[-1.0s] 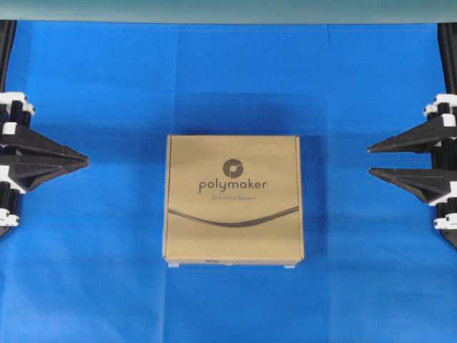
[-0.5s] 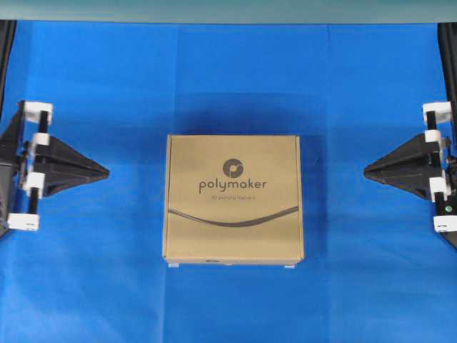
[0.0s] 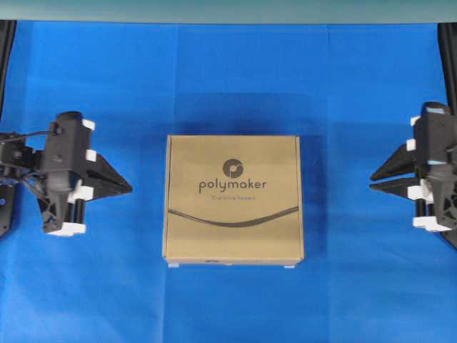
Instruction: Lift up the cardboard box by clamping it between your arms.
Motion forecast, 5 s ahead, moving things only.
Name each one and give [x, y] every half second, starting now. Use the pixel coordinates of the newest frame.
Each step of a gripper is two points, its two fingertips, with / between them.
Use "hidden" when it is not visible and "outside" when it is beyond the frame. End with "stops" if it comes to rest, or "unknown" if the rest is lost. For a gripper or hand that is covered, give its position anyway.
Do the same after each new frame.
brown Polymaker cardboard box: [233, 199] [233, 199] [233, 199] [233, 199] [233, 197] [232, 194] [231, 191] [228, 188] [235, 182] [238, 179] [239, 178]
left gripper: [132, 188]/[132, 191] [137, 176]/[136, 215] [150, 175]/[148, 214] [162, 174]/[161, 212] [165, 171]/[163, 211] [165, 167]/[162, 209] [163, 162]/[159, 206] [151, 152]/[147, 202] [149, 139]/[143, 194] [148, 134]/[142, 191] [151, 137]/[146, 191]
right gripper: [370, 178]/[369, 186] [366, 170]/[364, 205] [339, 171]/[339, 208] [312, 173]/[313, 210] [305, 171]/[307, 210] [303, 168]/[305, 209] [302, 164]/[305, 208] [309, 154]/[312, 204] [325, 145]/[328, 199] [332, 141]/[335, 198] [332, 143]/[334, 198]

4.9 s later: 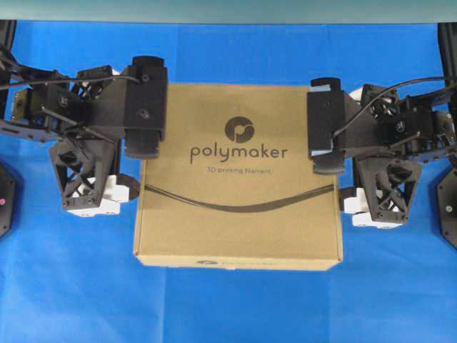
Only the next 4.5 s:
brown Polymaker cardboard box: [239, 177] [240, 185] [236, 194] [235, 199] stops
left gripper: [149, 132]/[143, 189] [160, 150]/[156, 199] [167, 165]/[163, 207] [171, 173]/[168, 212] [170, 174]/[167, 212] [164, 171]/[161, 209] [153, 168]/[150, 206] [130, 168]/[127, 206] [116, 165]/[114, 204] [122, 161]/[121, 202]
right gripper: [333, 139]/[336, 196] [324, 156]/[326, 205] [310, 171]/[311, 213] [302, 179]/[303, 218] [302, 180]/[302, 218] [307, 176]/[307, 214] [319, 172]/[319, 210] [347, 168]/[346, 205] [371, 164]/[369, 200] [382, 161]/[380, 198]

